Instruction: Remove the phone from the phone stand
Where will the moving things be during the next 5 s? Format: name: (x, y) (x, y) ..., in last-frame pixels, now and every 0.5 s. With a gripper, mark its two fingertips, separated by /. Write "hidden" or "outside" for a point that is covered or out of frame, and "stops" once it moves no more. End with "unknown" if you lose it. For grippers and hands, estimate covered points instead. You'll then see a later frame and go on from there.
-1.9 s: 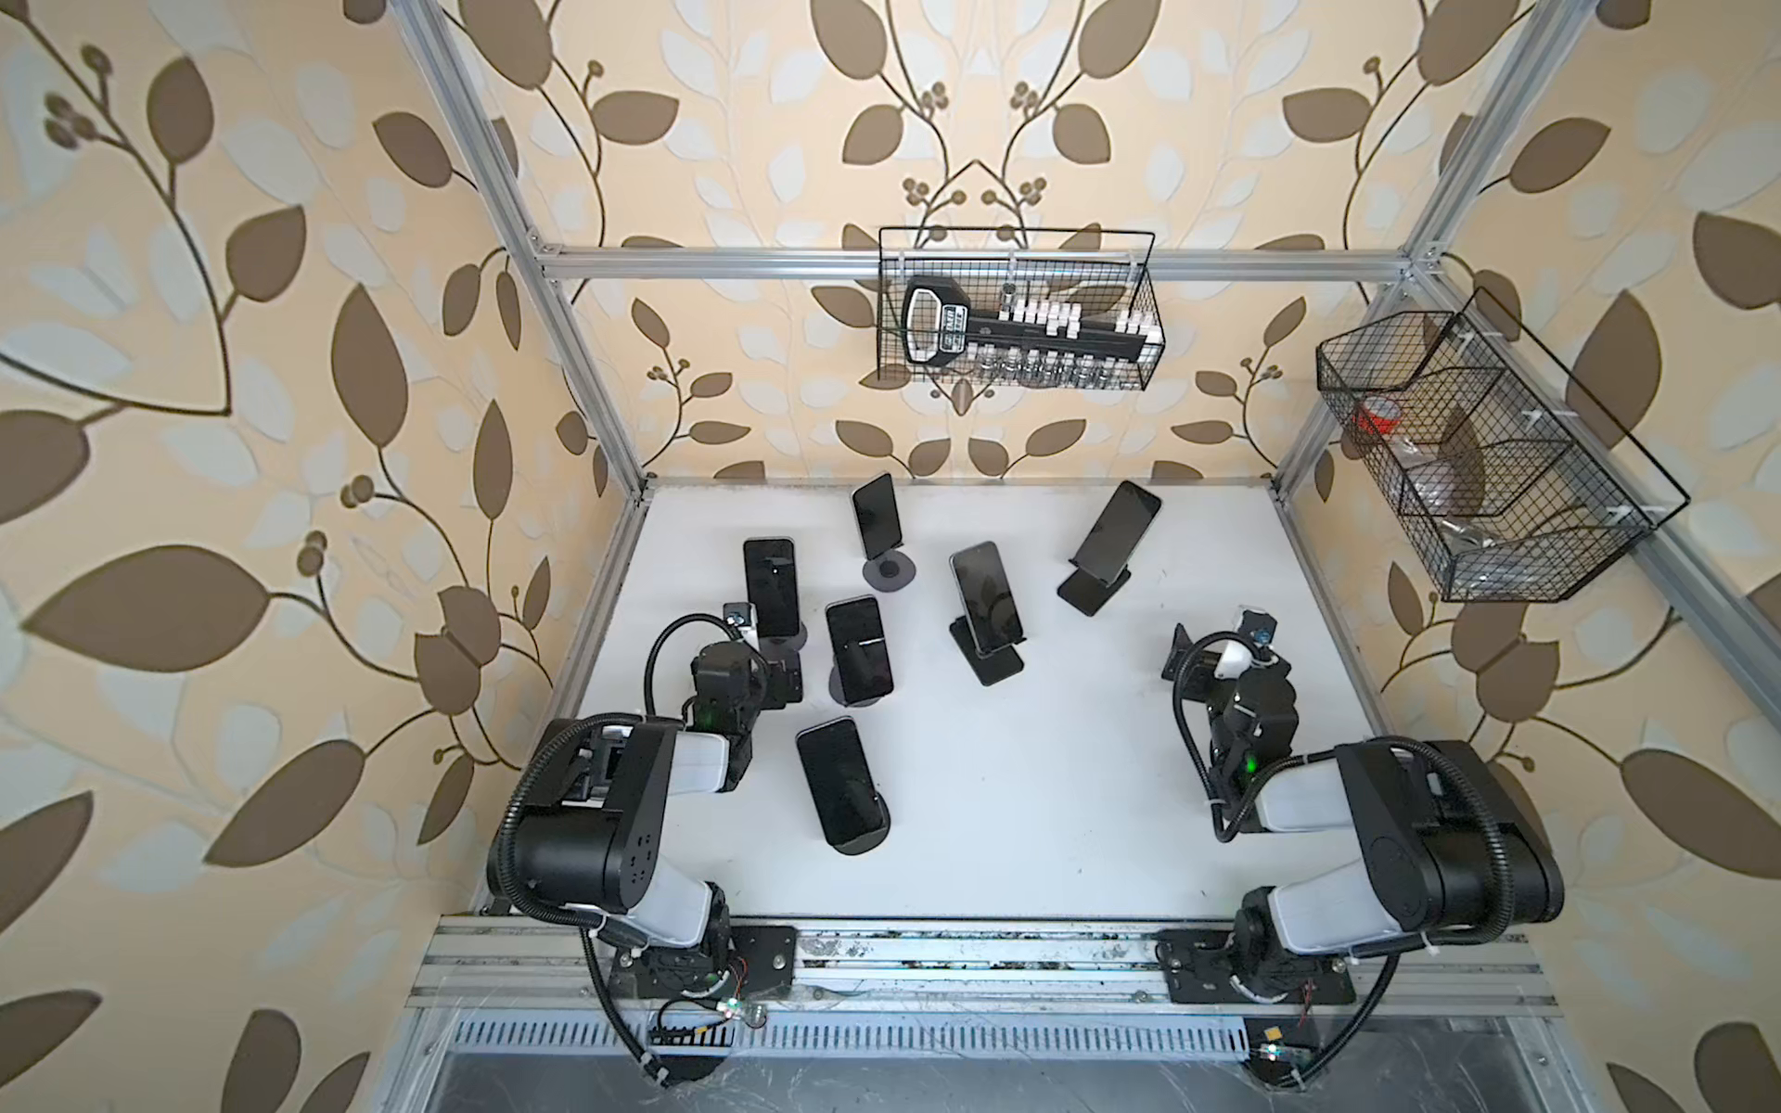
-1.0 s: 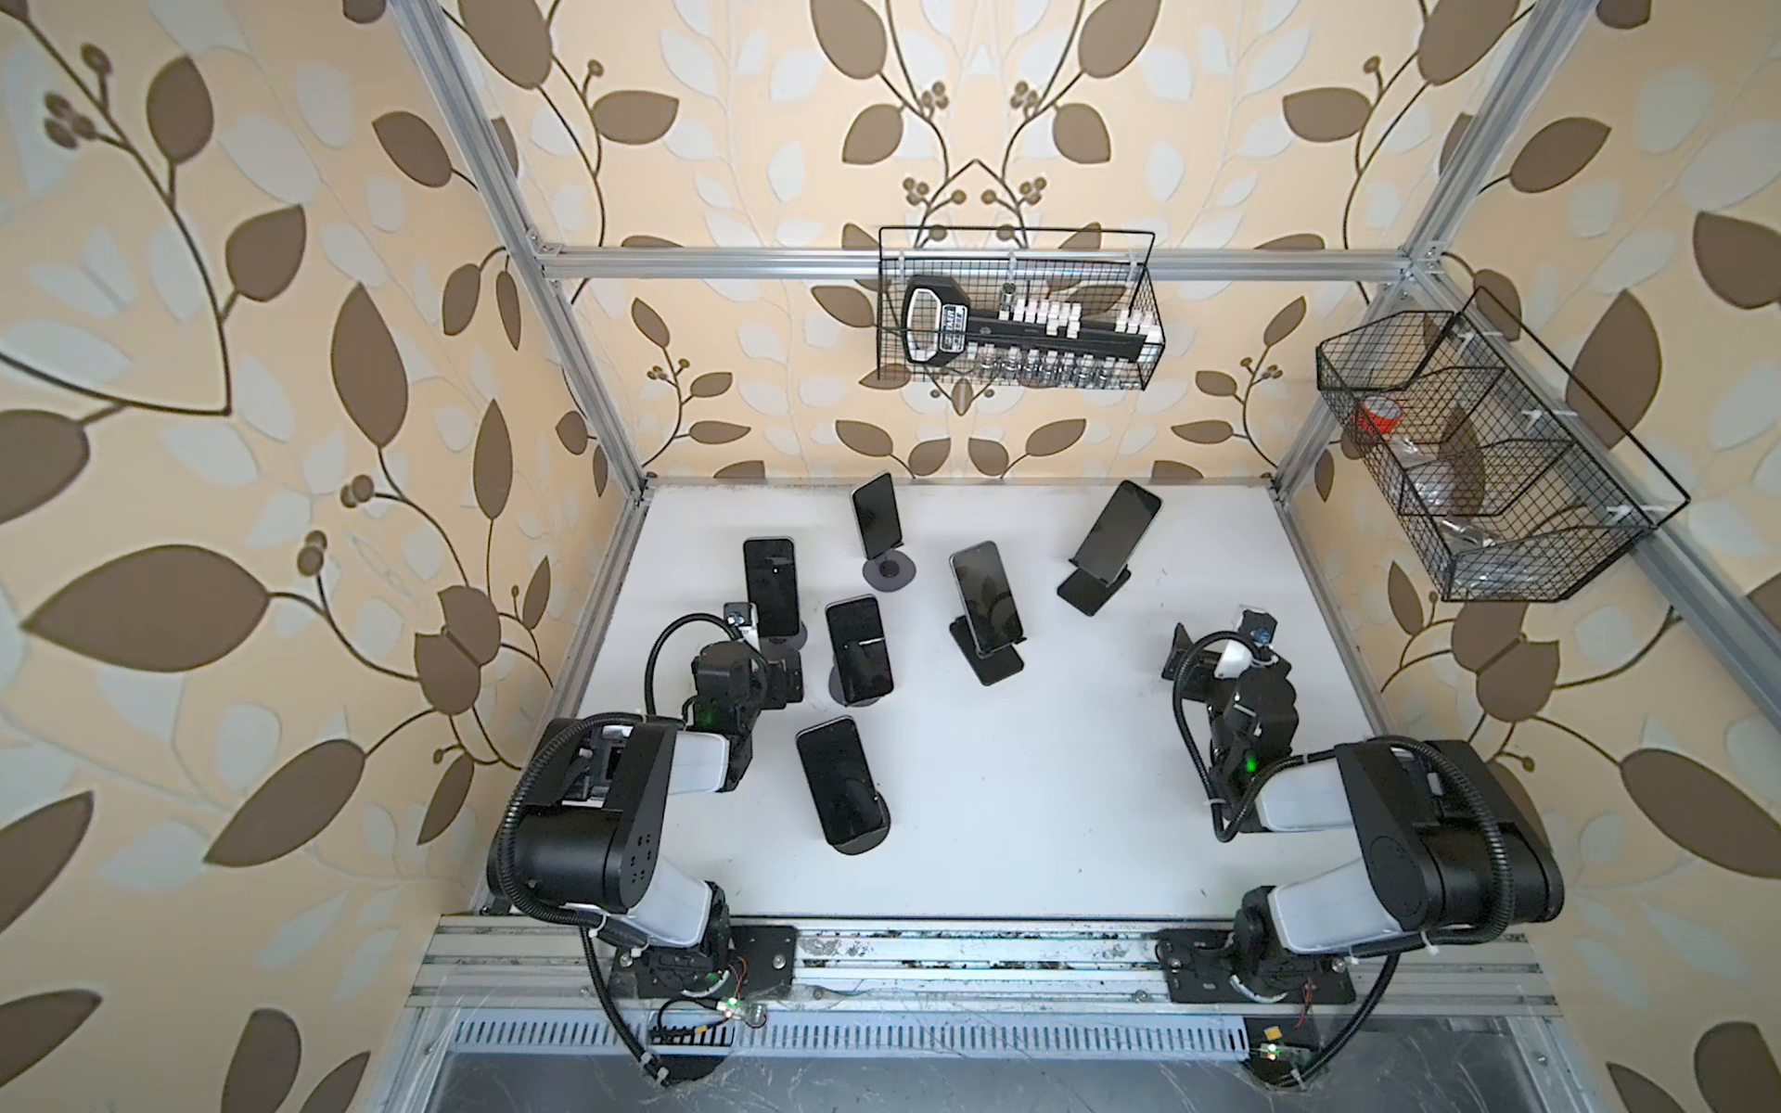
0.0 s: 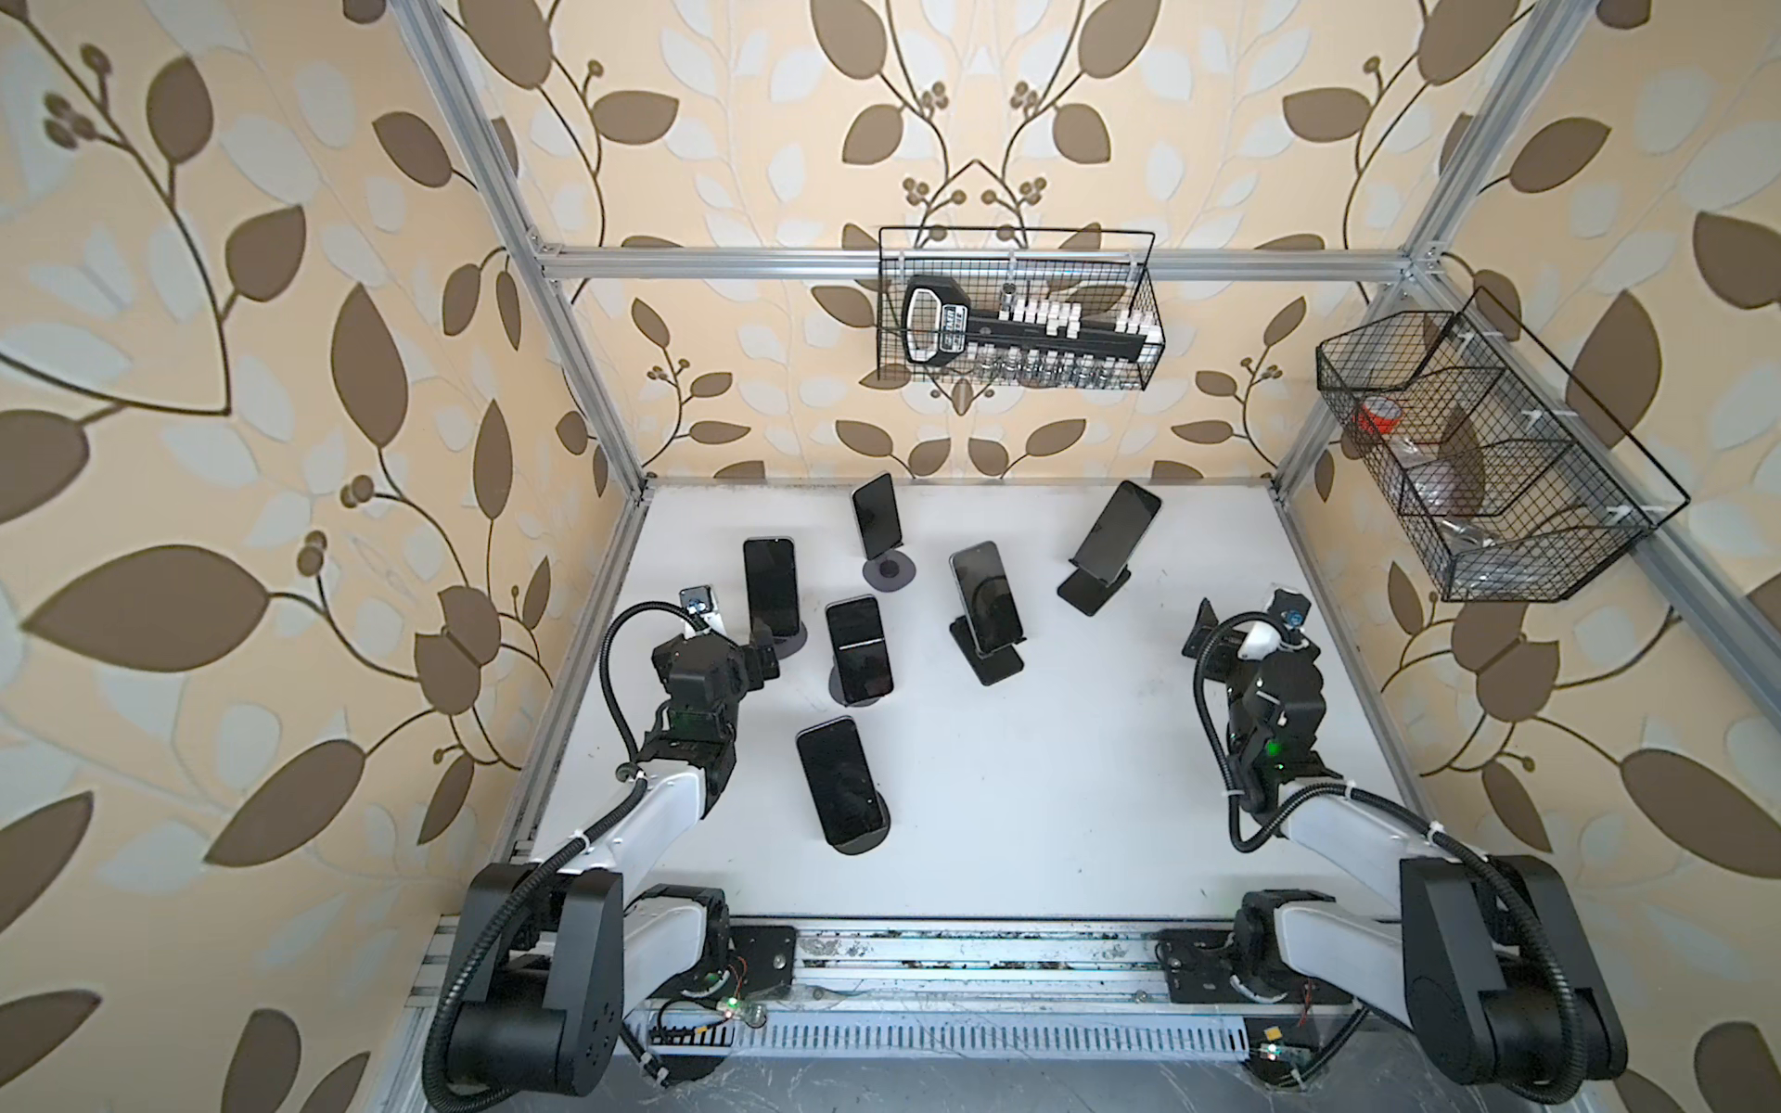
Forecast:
robot's left gripper: (683, 637)/(755, 624) (666, 561)/(746, 549) (761, 554)/(828, 576) (811, 562)/(868, 605) (870, 590)/(918, 651) (911, 592)/(951, 660) (916, 625)/(951, 693) (901, 632)/(939, 702) (893, 627)/(936, 697) (898, 635)/(940, 708) (893, 638)/(936, 712)
robot's right gripper: (1204, 602)/(1277, 619) (1178, 540)/(1243, 554) (1084, 549)/(1140, 544) (1052, 553)/(1107, 542) (1043, 534)/(1099, 522) (1023, 559)/(1076, 548) (1013, 580)/(1064, 562) (982, 608)/(1033, 582) (977, 602)/(1030, 579) (964, 604)/(1017, 583) (957, 599)/(1012, 578)

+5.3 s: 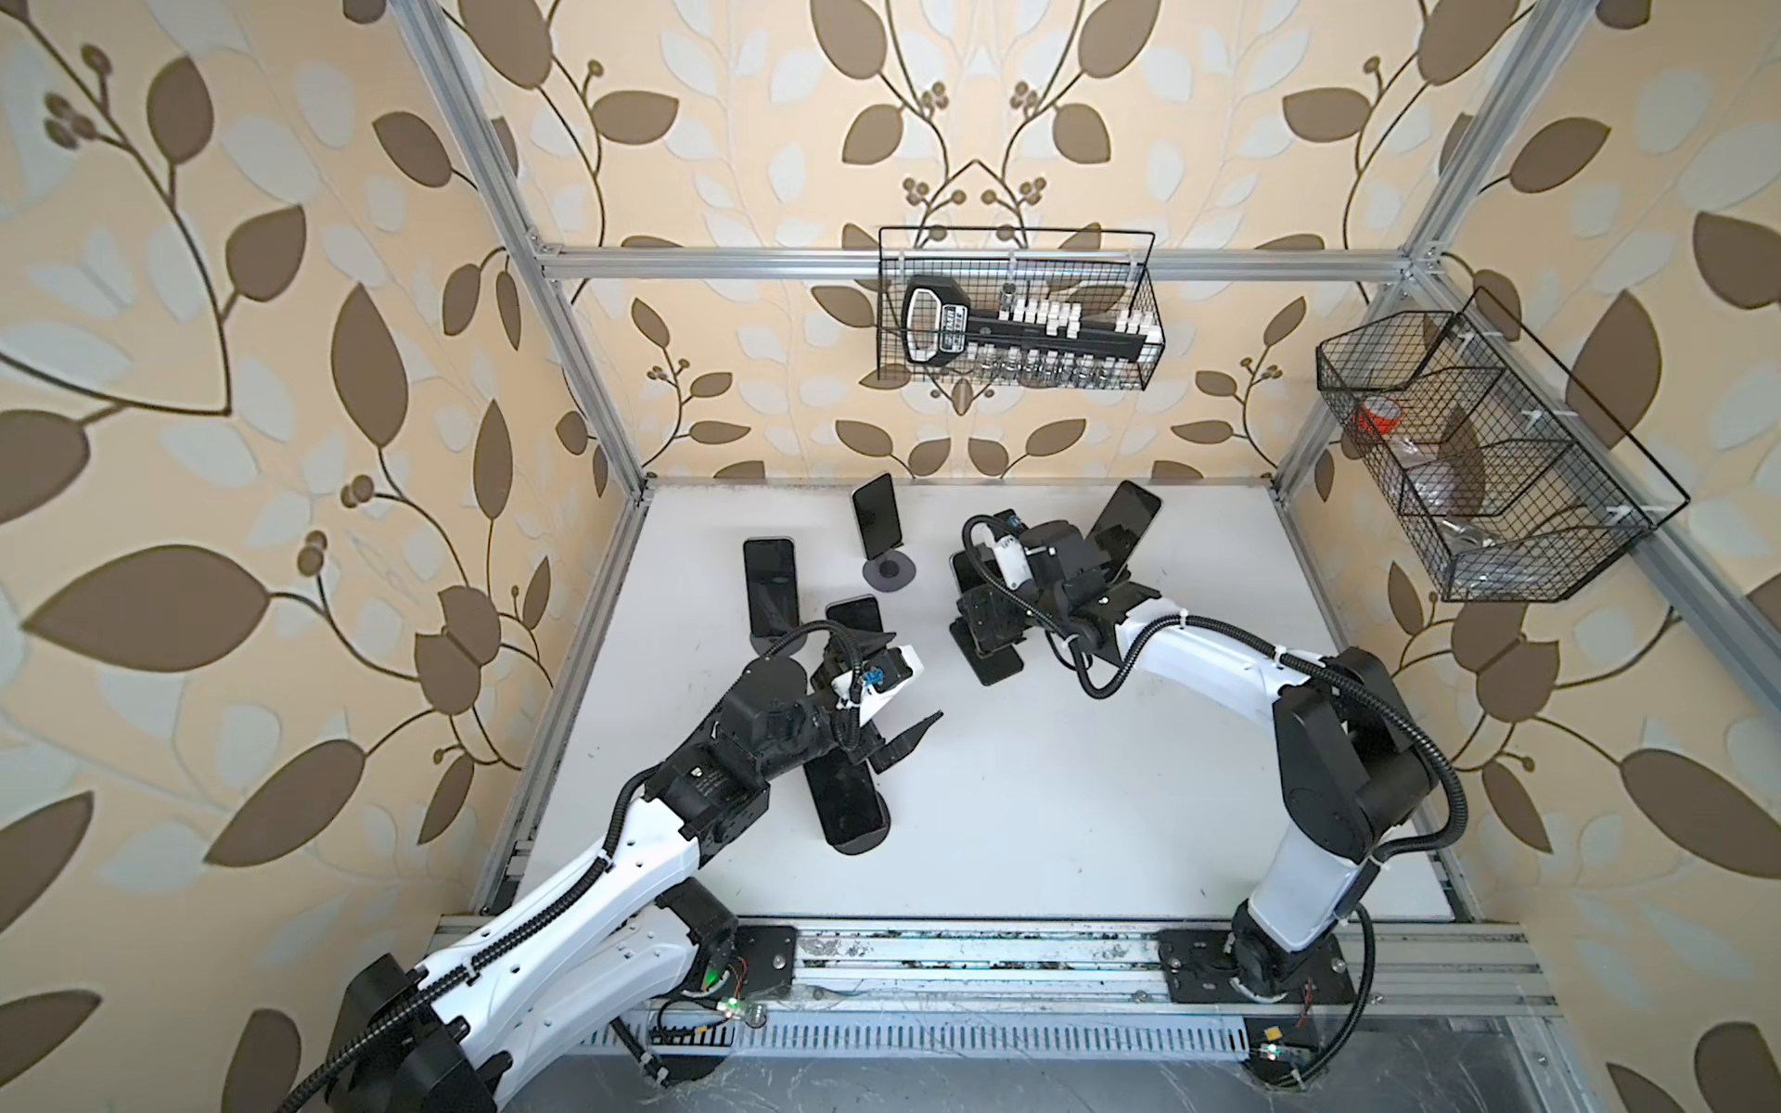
black smartphone: (988, 595) (988, 595) (988, 595) (988, 595) (988, 595) (988, 590) (995, 582) (1012, 585) (1036, 596) (1095, 606) (1118, 635)
robot's left gripper: (894, 638)/(937, 711) (892, 640)/(935, 713) (900, 645)/(940, 721) (890, 647)/(932, 721) (889, 646)/(932, 720) (890, 651)/(932, 725) (886, 653)/(928, 726) (892, 642)/(936, 719) (913, 647)/(949, 732) (978, 598)/(1014, 677) (999, 607)/(1032, 685)
robot's right gripper: (959, 605)/(1014, 582) (956, 610)/(1007, 588) (959, 607)/(1004, 588) (961, 606)/(1002, 588) (961, 606)/(1002, 588) (962, 599)/(1003, 580) (970, 587)/(1010, 568) (979, 590)/(1021, 574) (1009, 598)/(1053, 585) (1071, 610)/(1116, 603) (1093, 637)/(1138, 633)

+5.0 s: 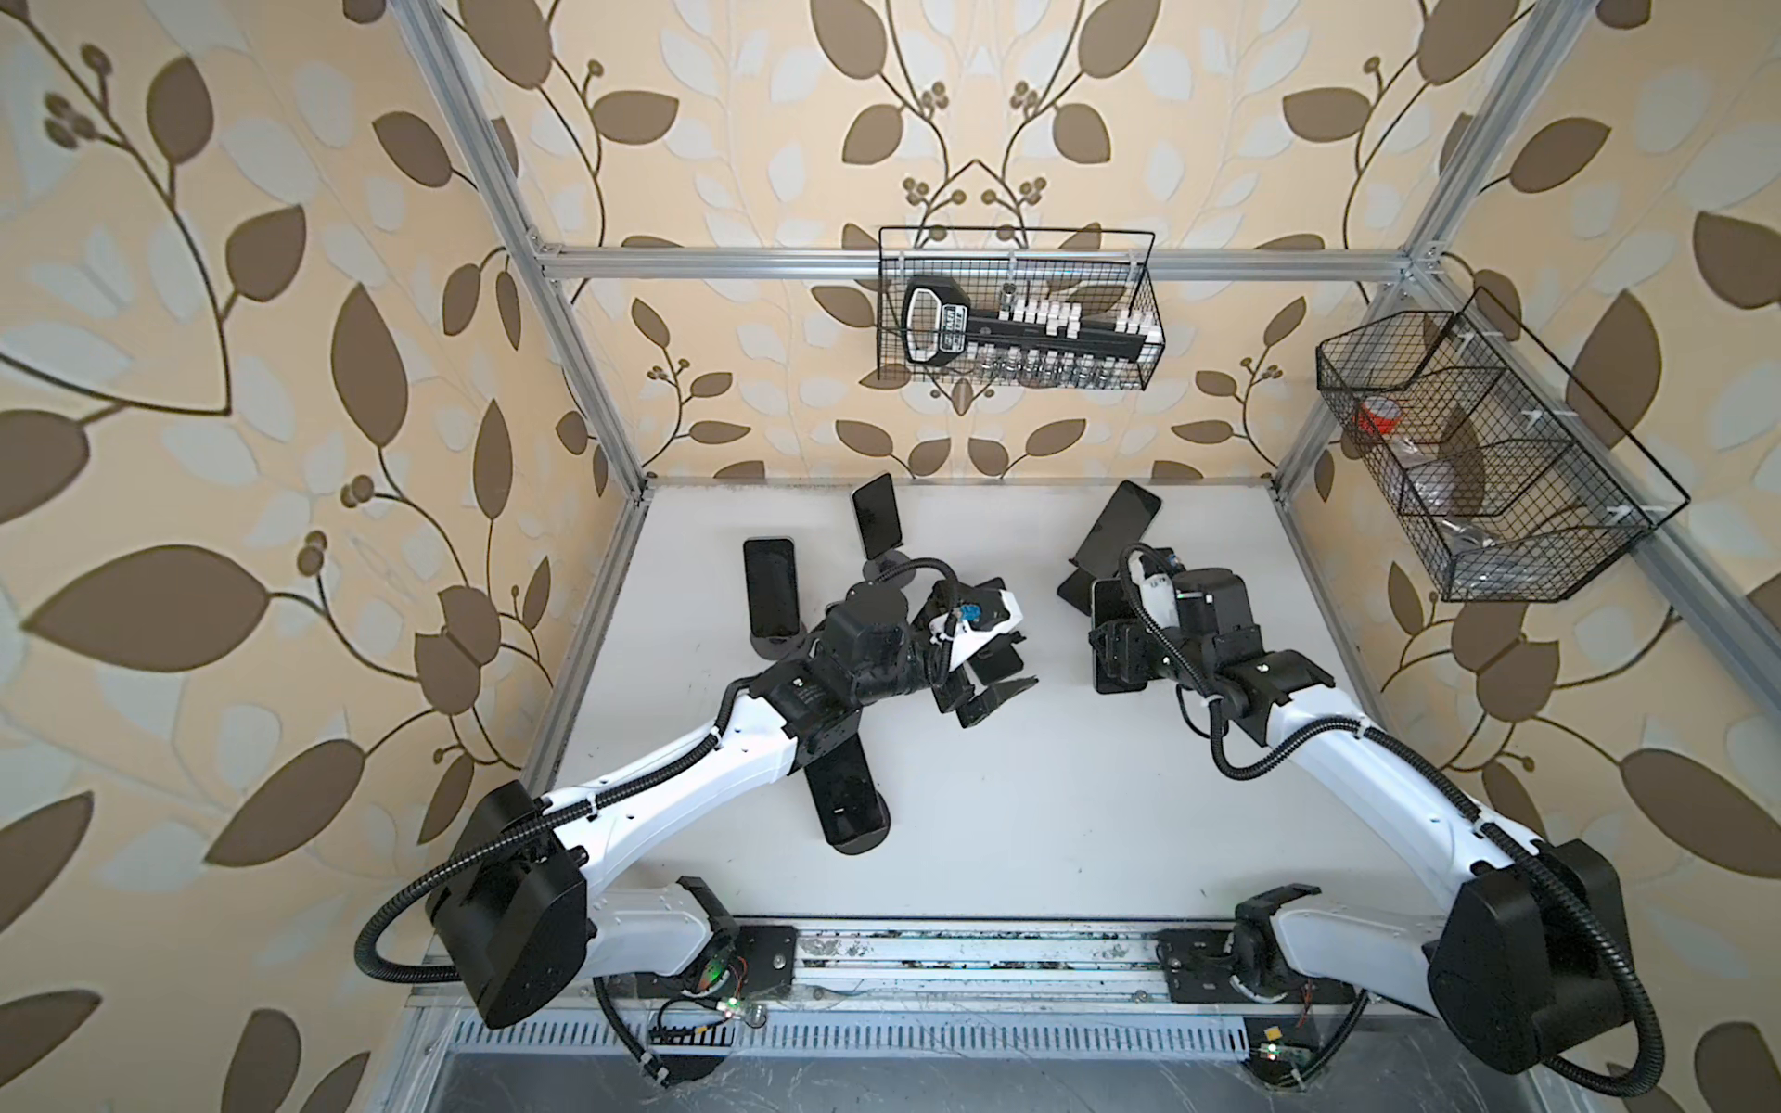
black smartphone: (1119, 634) (1113, 642) (1106, 649) (1098, 655) (1090, 661) stops
robot's left gripper: (1000, 602)/(1034, 680) (1015, 635)/(1044, 718) (1008, 631)/(1043, 708) stops
robot's right gripper: (1093, 637)/(1138, 632) (1086, 644)/(1130, 640) (1073, 655)/(1117, 654) (1073, 654)/(1117, 654) (1067, 658)/(1110, 659) (1061, 663)/(1103, 663) (1053, 663)/(1097, 663) (1057, 665)/(1103, 664) (1062, 667)/(1110, 670) (1060, 667)/(1117, 671) (1064, 624)/(1122, 627)

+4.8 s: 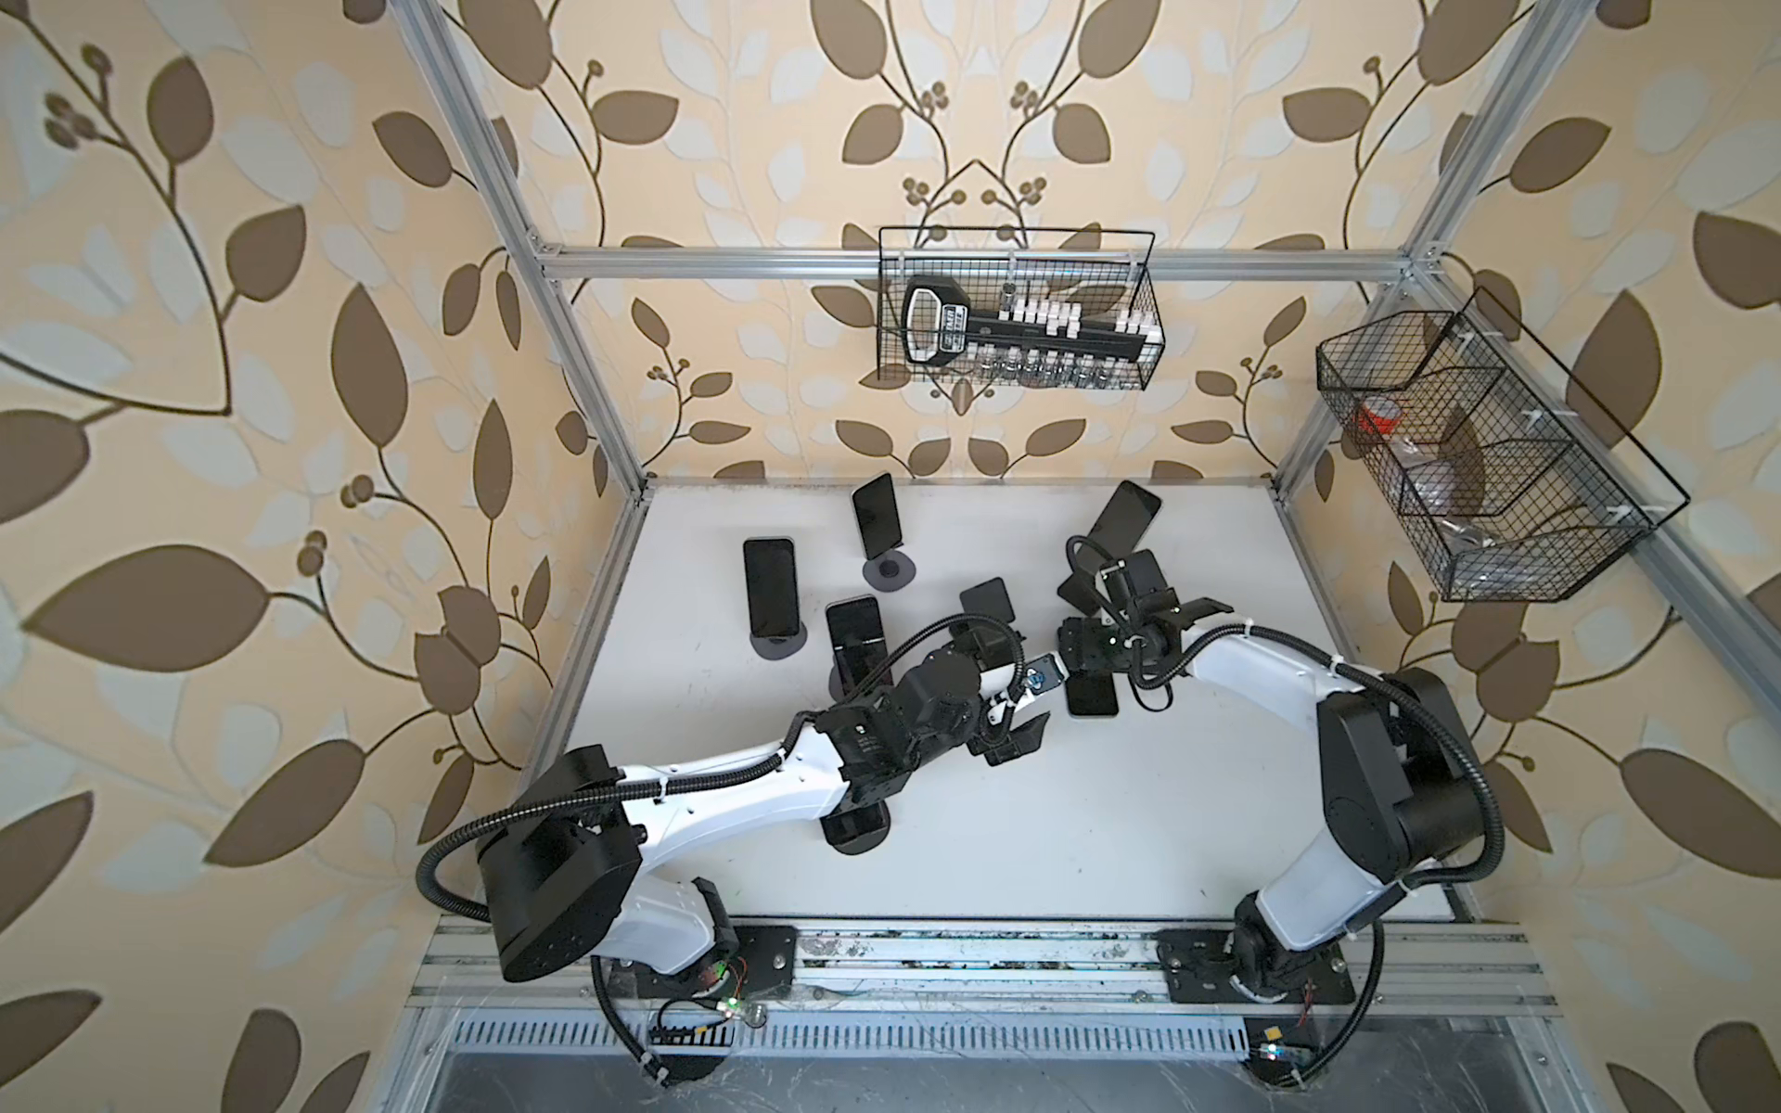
robot's left gripper: (1007, 638)/(1044, 712) (952, 595)/(1004, 655) (902, 547)/(964, 595) (896, 543)/(959, 586) (896, 549)/(959, 591) (892, 556)/(956, 596) (903, 559)/(965, 606) stops
robot's right gripper: (1061, 649)/(1120, 654) (1062, 592)/(1120, 593) (1034, 567)/(1092, 564) (1050, 534)/(1114, 538) (1072, 509)/(1142, 517) (1086, 513)/(1158, 519) (1090, 510)/(1162, 514) (1103, 500)/(1177, 505) (1109, 493)/(1179, 506) (1094, 497)/(1163, 526) (1094, 517)/(1159, 548)

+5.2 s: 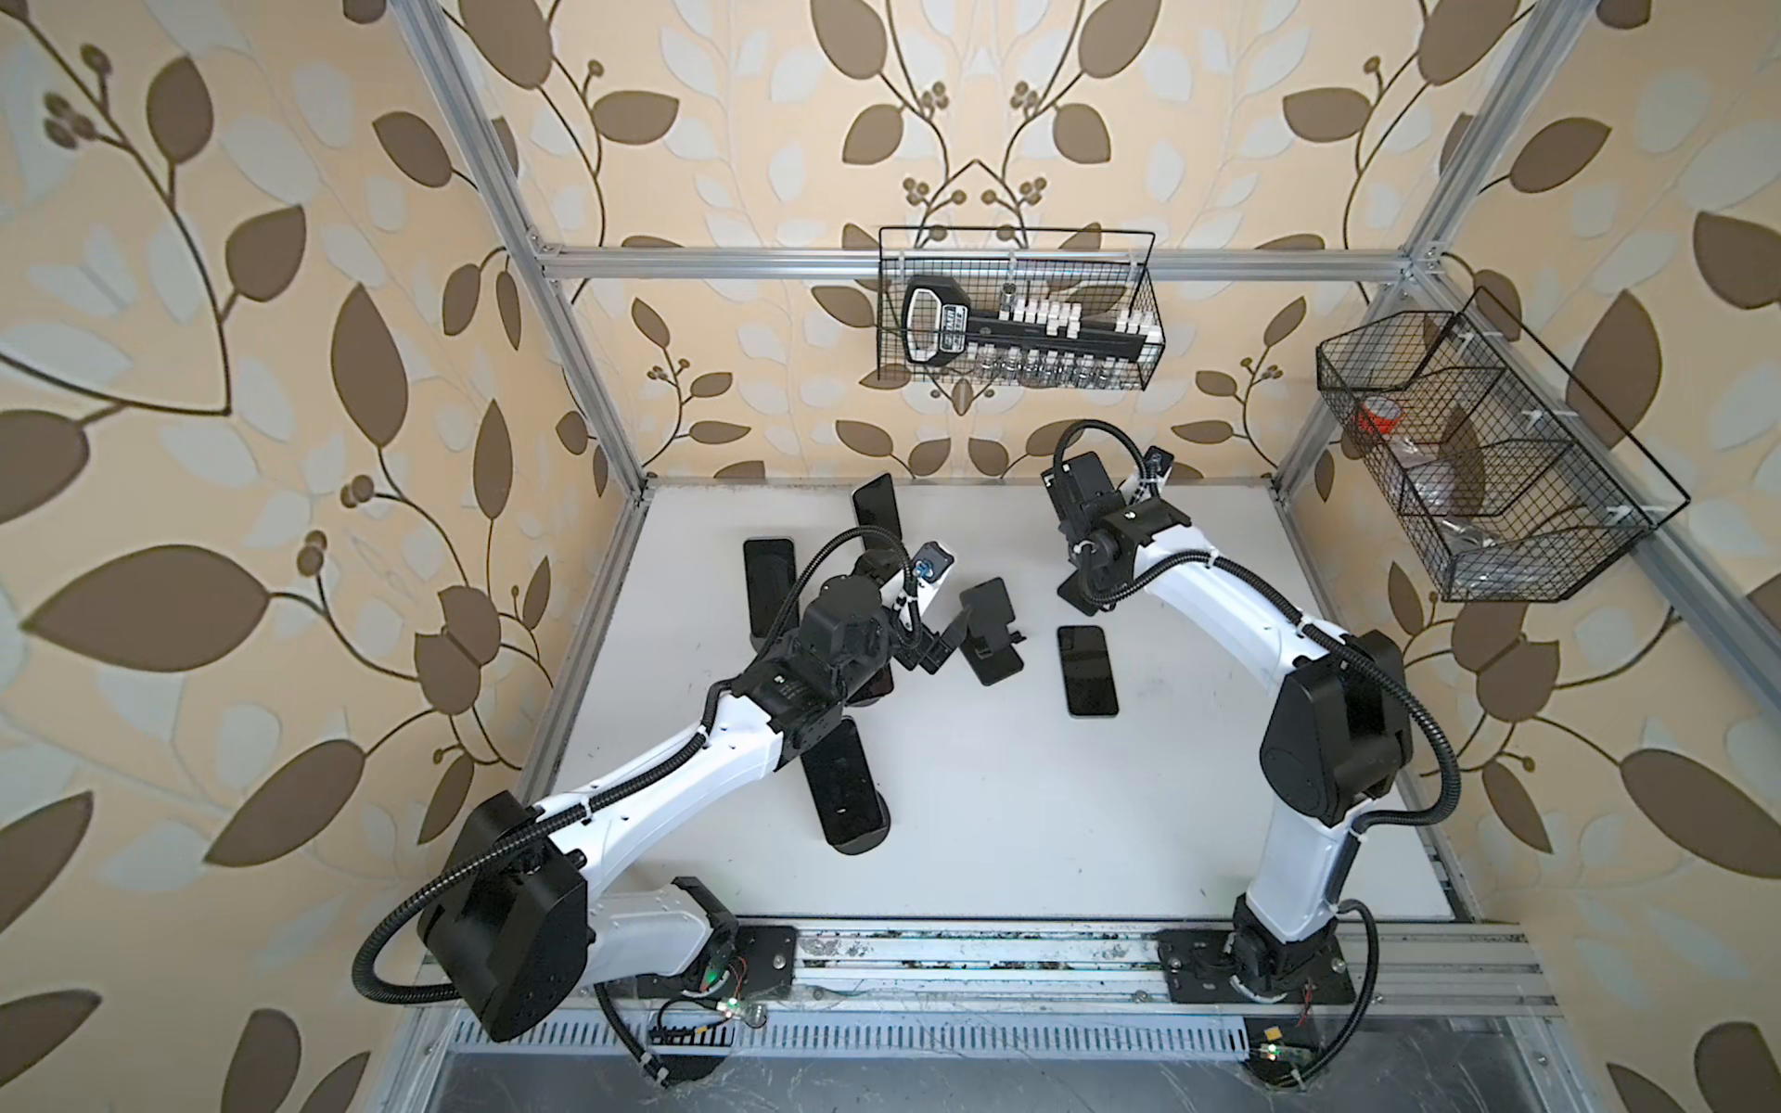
robot's left gripper: (907, 556)/(966, 609) (908, 559)/(966, 613) (923, 542)/(982, 591) (957, 534)/(1011, 584) (958, 545)/(1010, 596) (955, 541)/(1008, 593) stops

